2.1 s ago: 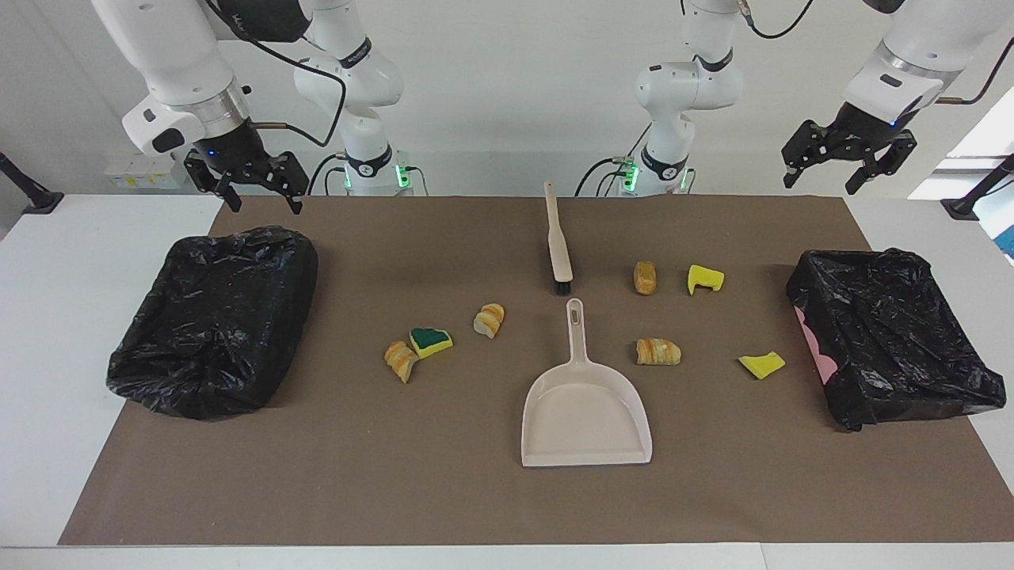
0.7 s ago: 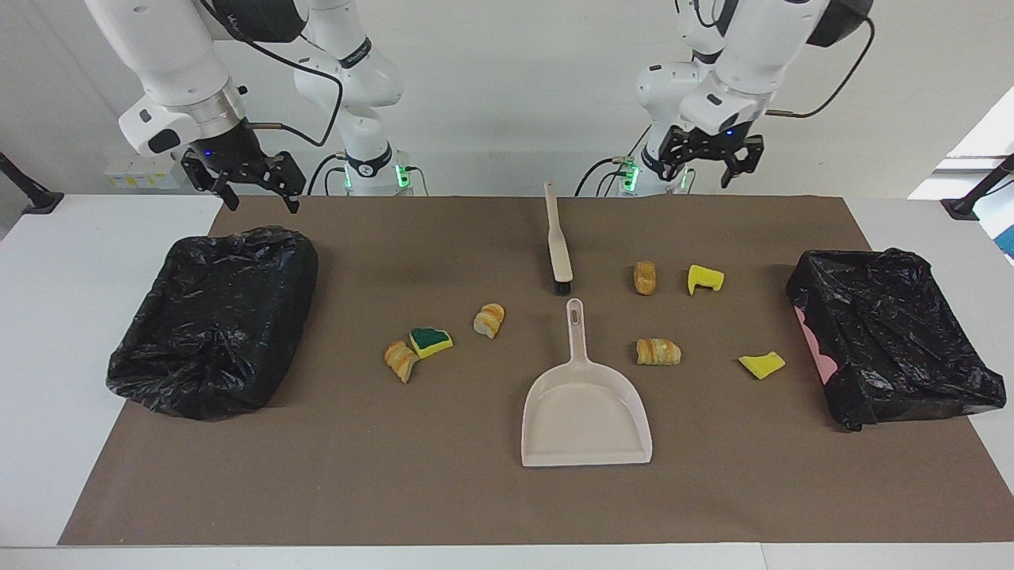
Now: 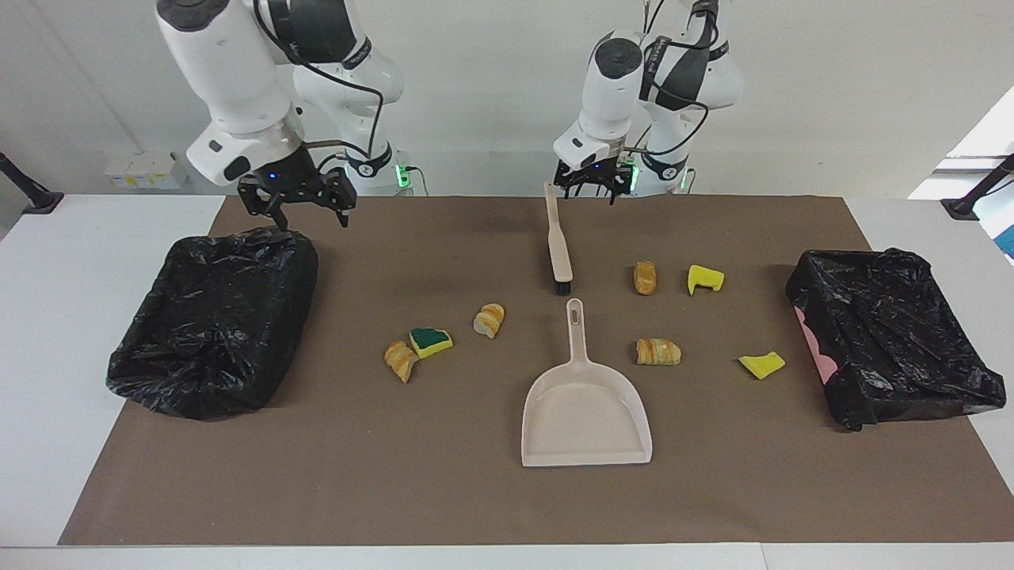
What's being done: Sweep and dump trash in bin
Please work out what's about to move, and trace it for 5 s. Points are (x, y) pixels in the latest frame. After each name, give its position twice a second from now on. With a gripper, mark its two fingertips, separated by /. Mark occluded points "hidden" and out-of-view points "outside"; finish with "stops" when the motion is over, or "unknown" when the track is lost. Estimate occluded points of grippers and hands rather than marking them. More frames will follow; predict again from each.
beige dustpan: (585, 402) (585, 402) (585, 402) (585, 402) (585, 402) (585, 402) (590, 403) (591, 402) (602, 380) (599, 349) (580, 317)
beige hand brush: (558, 244) (558, 244) (558, 244) (556, 245) (598, 249) (675, 270) (759, 310) (797, 342) (783, 350) (750, 342) (713, 331)
yellow sponge wedge: (762, 364) (762, 364) (762, 364) (762, 364) (762, 364) (762, 364) (762, 364) (762, 364) (751, 365) (719, 358) (677, 346)
robot's left gripper: (568, 197)/(609, 202) (534, 200)/(571, 205) (533, 202)/(568, 206) (548, 204)/(558, 205) (586, 205)/(597, 205) (650, 214)/(662, 213) (737, 256)/(750, 254) (788, 297)/(802, 296) (781, 295)/(795, 297) (757, 292)/(769, 296) (731, 289)/(742, 295)
robot's right gripper: (287, 228)/(343, 224) (378, 271)/(430, 269) (427, 288)/(477, 286) (465, 306)/(514, 305) (521, 328)/(569, 325) (548, 331)/(593, 325) (562, 331)/(588, 328) (562, 332)/(577, 330) (569, 306)/(584, 302) (540, 279)/(552, 271) (513, 283)/(518, 272)

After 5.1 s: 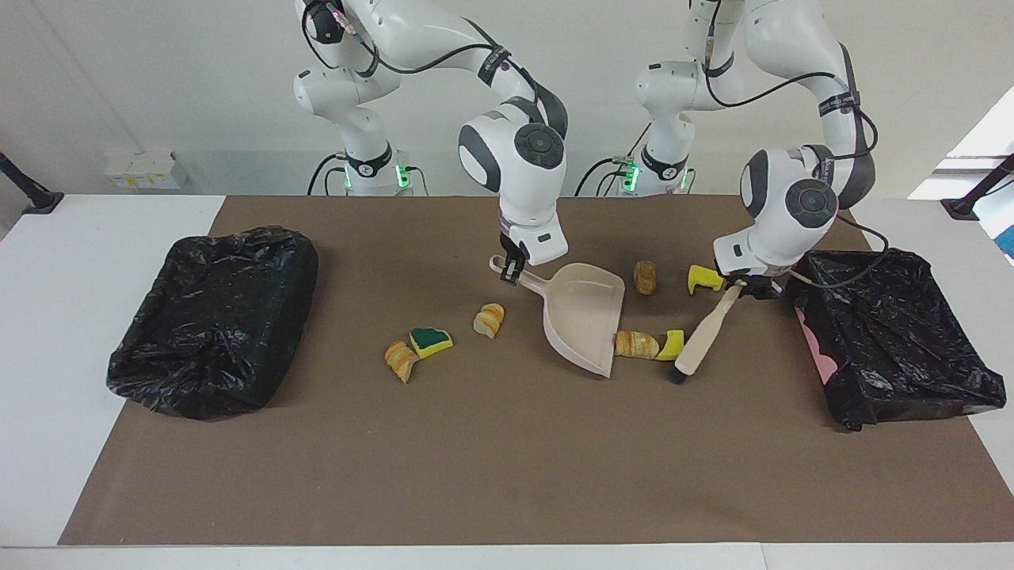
beige dustpan: (577, 312) (570, 307) (568, 307) (564, 306) (562, 301) (564, 296) (568, 295) (576, 293) (579, 292) (573, 293) (559, 300)
beige hand brush: (707, 329) (687, 318) (653, 316) (623, 303) (688, 287) (738, 270) (745, 248) (704, 253) (654, 260) (622, 267) (618, 272)
brown bread roll: (645, 277) (645, 277) (645, 277) (645, 277) (645, 277) (645, 277) (645, 277) (645, 277) (622, 264) (594, 261) (577, 267)
notched yellow sponge piece: (705, 279) (705, 279) (705, 279) (705, 279) (705, 279) (705, 279) (705, 279) (689, 282) (641, 285) (605, 291) (588, 302)
striped bread piece: (637, 344) (628, 337) (603, 329) (568, 314) (567, 310) (568, 304) (573, 302) (581, 299) (585, 299) (571, 302) (552, 309)
yellow sponge wedge: (670, 344) (650, 332) (624, 330) (593, 319) (595, 313) (596, 306) (600, 303) (608, 299) (611, 299) (596, 305) (577, 316)
robot's left gripper: (729, 288)/(740, 294) (722, 274)/(732, 282) (669, 275)/(680, 280) (634, 255)/(645, 260) (678, 228)/(691, 228) (721, 222)/(733, 219) (709, 206)/(719, 201) (666, 213)/(675, 209) (628, 221)/(638, 218) (594, 226)/(605, 224) (595, 223)/(606, 222)
robot's right gripper: (511, 284)/(516, 272) (505, 286)/(508, 273) (503, 287)/(506, 275) (498, 291)/(500, 278) (498, 291)/(499, 279) (500, 293)/(499, 280) (504, 294)/(503, 282) (512, 292)/(511, 279) (517, 291)/(516, 279) (510, 292)/(510, 280) (493, 295)/(494, 283)

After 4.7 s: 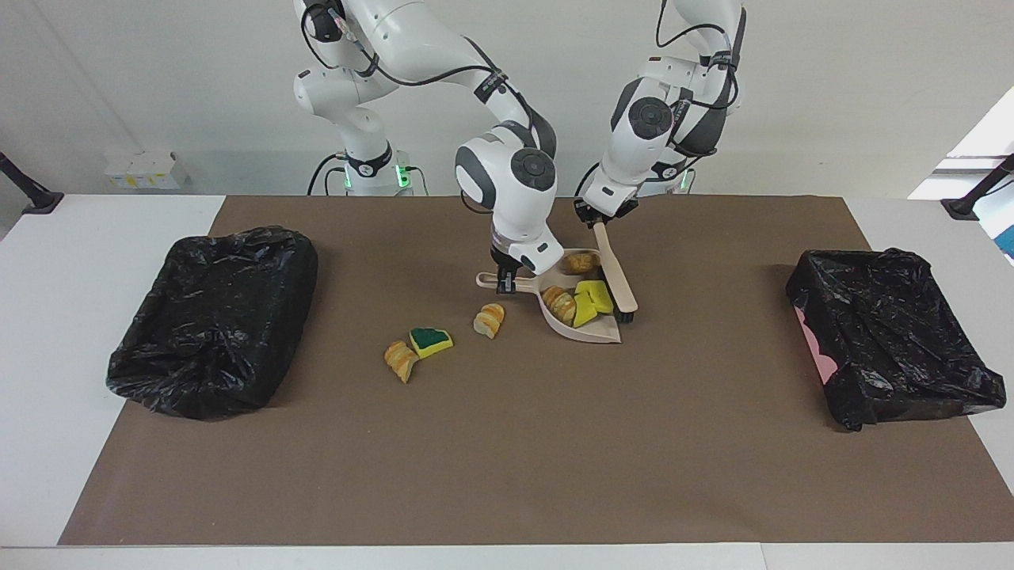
beige dustpan: (567, 295) (553, 304) (519, 314) (452, 326) (368, 333) (275, 313) (195, 283) (157, 264) (143, 250) (170, 247) (267, 279)
beige hand brush: (613, 271) (622, 272) (613, 263) (595, 243) (576, 231) stops
brown bread roll: (581, 263) (574, 271) (544, 278) (478, 287) (397, 294) (314, 276) (242, 250) (217, 242) (232, 258) (227, 264) (224, 264)
notched yellow sponge piece: (594, 295) (583, 308) (551, 319) (484, 330) (395, 336) (305, 319) (231, 292) (225, 296) (249, 303) stops
striped bread piece: (559, 304) (545, 313) (509, 325) (441, 338) (354, 343) (261, 320) (184, 287) (184, 278) (226, 283) stops
yellow sponge wedge: (585, 309) (571, 321) (537, 334) (469, 347) (379, 355) (283, 334) (207, 305) (201, 296) (227, 296) (239, 296) (239, 296)
robot's left gripper: (589, 226)/(600, 225) (600, 224)/(612, 224) (600, 222)/(611, 221) (578, 200)/(589, 199) (558, 191)/(569, 190) (553, 190)/(570, 189) (546, 203)/(584, 206) (631, 231)/(678, 238) (747, 201)/(806, 209) (772, 180)/(833, 188) (768, 175)/(828, 183)
robot's right gripper: (500, 294)/(501, 281) (485, 299)/(486, 286) (453, 308)/(455, 294) (366, 326)/(369, 311) (276, 331)/(281, 316) (179, 299)/(187, 284) (85, 243)/(97, 229) (47, 213)/(60, 200) (21, 188)/(35, 174) (67, 192)/(81, 179) (171, 230)/(181, 217)

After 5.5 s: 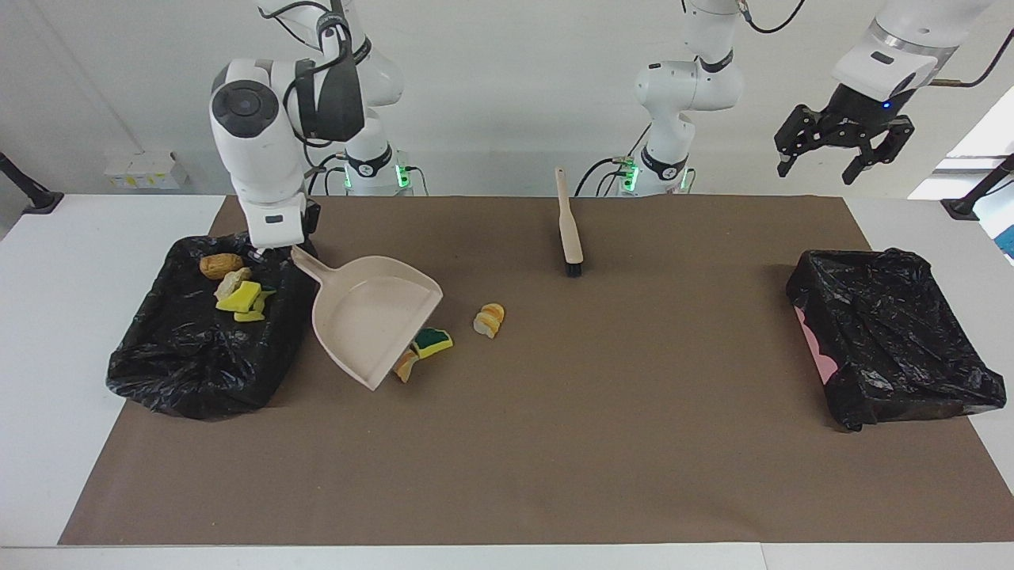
beige dustpan: (369, 314) (432, 356) (484, 378) (546, 385) (567, 391) stops
beige hand brush: (569, 228) (569, 228) (569, 228) (569, 228) hidden (569, 228) (569, 228) (569, 228) (565, 228) (539, 231) (489, 253)
robot's left gripper: (786, 172)/(847, 178) (789, 165)/(850, 171) (789, 165)/(850, 171) (789, 165)/(849, 171) (789, 165)/(849, 171) (788, 165)/(849, 171) (788, 165)/(849, 171) (780, 167)/(840, 174) (743, 214)/(801, 223) (664, 263)/(716, 273) (587, 303)/(633, 309)
robot's right gripper: (294, 266)/(306, 254) (386, 287)/(401, 280) (464, 300)/(480, 297) (536, 309)/(551, 308) (548, 322)/(581, 321) (541, 269)/(583, 265) (554, 222)/(590, 218) (553, 206)/(580, 204) (561, 204)/(571, 204) (539, 201)/(549, 202) (489, 221)/(500, 222)

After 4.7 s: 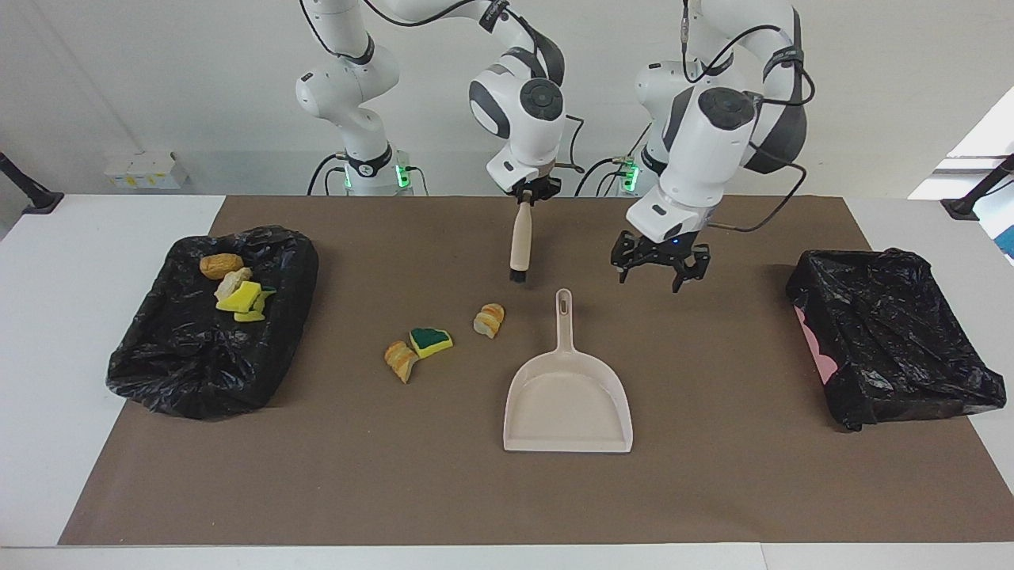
beige dustpan: (567, 391) (567, 391) (567, 391) (567, 391) (568, 396) (583, 388) (605, 360) (606, 332) (599, 315) (594, 306) (591, 299)
beige hand brush: (521, 233) (462, 274) (397, 320) (376, 337) (405, 328) (430, 319) (444, 313) (464, 304) (487, 298) (528, 297) (558, 292)
small bread piece: (490, 320) (490, 320) (490, 320) (490, 320) (492, 318) (496, 315) (499, 314) (507, 310) (520, 299) (538, 289) (558, 281)
green and yellow sponge piece: (429, 340) (429, 340) (429, 340) (429, 340) (453, 338) (475, 334) (490, 332) (510, 328) (533, 320) (570, 312) (597, 306)
croissant piece: (401, 361) (401, 361) (401, 361) (402, 361) (427, 354) (449, 346) (461, 341) (480, 334) (505, 329) (548, 328) (580, 328)
robot's left gripper: (624, 281)/(673, 289) (566, 312)/(611, 317) (549, 315)/(592, 319) (551, 320)/(584, 323) (560, 323)/(574, 325) (603, 315)/(618, 319) (662, 300)/(673, 310) (675, 293)/(681, 306) (665, 287)/(669, 299) (655, 276)/(659, 288) (655, 274)/(659, 285)
robot's right gripper: (520, 203)/(531, 204) (460, 241)/(470, 242) (391, 284)/(403, 285) (362, 302)/(374, 302) (401, 292)/(413, 292) (422, 285)/(433, 285) (441, 278)/(452, 278) (458, 269)/(469, 270) (483, 264)/(494, 265) (533, 268)/(543, 269) (554, 253)/(565, 253)

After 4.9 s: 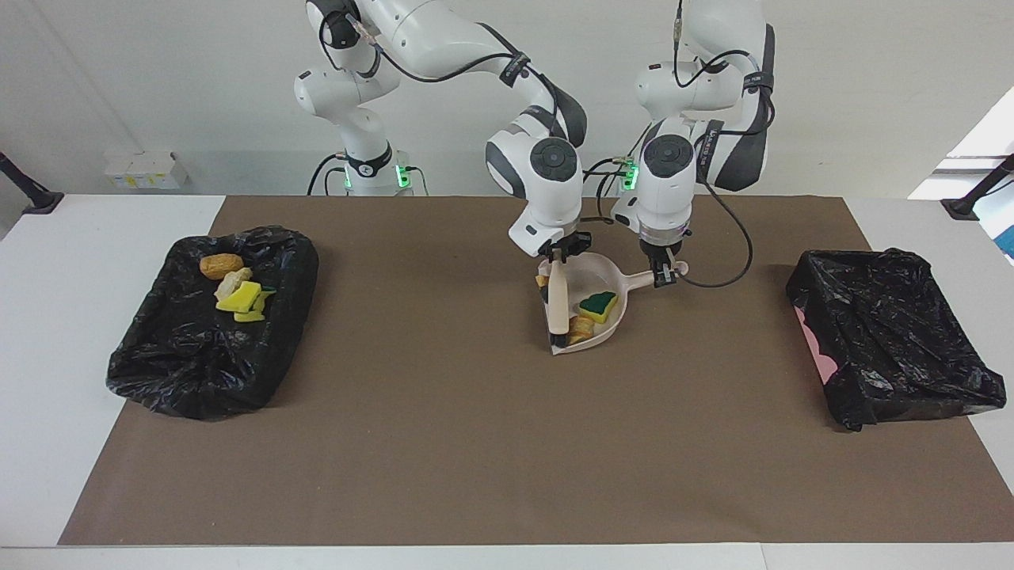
beige dustpan: (591, 299) (591, 299) (590, 301) (588, 301) (586, 299) (592, 297) (624, 291) (733, 277) (862, 278) (934, 285) (957, 283)
beige hand brush: (558, 296) (558, 279) (525, 289) (514, 275) (519, 267) (517, 264) (523, 260) (547, 246) stops
small bread piece: (551, 282) (576, 279) (568, 280) (564, 280) (561, 280) (564, 279) (595, 272) (700, 256) (820, 261) (880, 269) (900, 266)
green and yellow sponge piece: (597, 306) (597, 306) (594, 304) (594, 303) (594, 301) (598, 299) (630, 295) (739, 282) (870, 278) (937, 282) (957, 279)
croissant piece: (580, 328) (580, 328) (578, 328) (578, 328) (580, 326) (586, 326) (616, 322) (730, 308) (877, 310) (938, 315) (951, 314)
robot's left gripper: (655, 274)/(659, 285) (654, 273)/(658, 284) (651, 268)/(659, 285) (645, 263)/(656, 282) (638, 264)/(648, 281) (637, 267)/(643, 277) (676, 268)/(682, 279) (791, 249)/(800, 260) (919, 234)/(934, 243) outside outside
robot's right gripper: (552, 261)/(562, 261) (549, 239)/(560, 238) (520, 247)/(532, 246) (502, 240)/(513, 239) (511, 232)/(521, 232) (508, 229)/(519, 229) (510, 228)/(521, 228) (541, 214)/(551, 214) (549, 214)/(564, 214) (540, 213)/(579, 212) (501, 216)/(546, 212)

